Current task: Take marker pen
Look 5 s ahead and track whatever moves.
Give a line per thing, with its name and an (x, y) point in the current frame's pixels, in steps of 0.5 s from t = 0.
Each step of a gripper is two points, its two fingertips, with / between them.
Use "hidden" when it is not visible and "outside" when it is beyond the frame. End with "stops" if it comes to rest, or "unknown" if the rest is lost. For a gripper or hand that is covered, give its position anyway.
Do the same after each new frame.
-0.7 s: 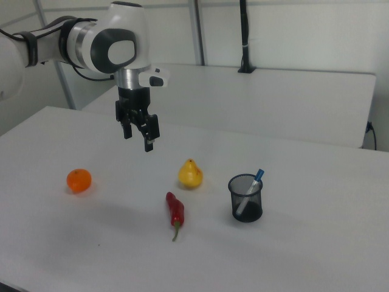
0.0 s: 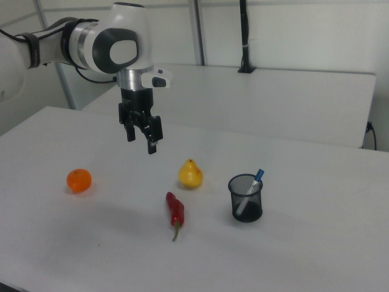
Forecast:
white marker pen with blue cap: (250, 192) (250, 192) (250, 192) (250, 192) (250, 192) (250, 192) (250, 191) (253, 182) (256, 172) (251, 145) (218, 149)
gripper: (153, 153)/(134, 142) (182, 150)/(163, 136) (231, 151)/(212, 134) (265, 169)/(246, 150) (267, 188)/(249, 169) (271, 187)/(258, 173) (272, 181)/(264, 172) (270, 179)/(267, 175) (275, 157)/(271, 153) (274, 113)/(270, 109) (227, 131)/(224, 128)

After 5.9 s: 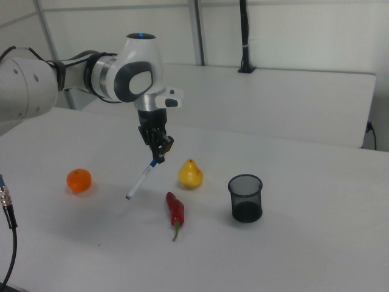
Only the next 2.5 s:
white marker pen with blue cap: (142, 178) (136, 189) (130, 201) (127, 206) stops
gripper: (162, 162)/(158, 160) (147, 184)/(143, 183) (147, 188)/(135, 184) (155, 183)/(136, 176) (168, 159)/(149, 151) (158, 145)/(138, 135)

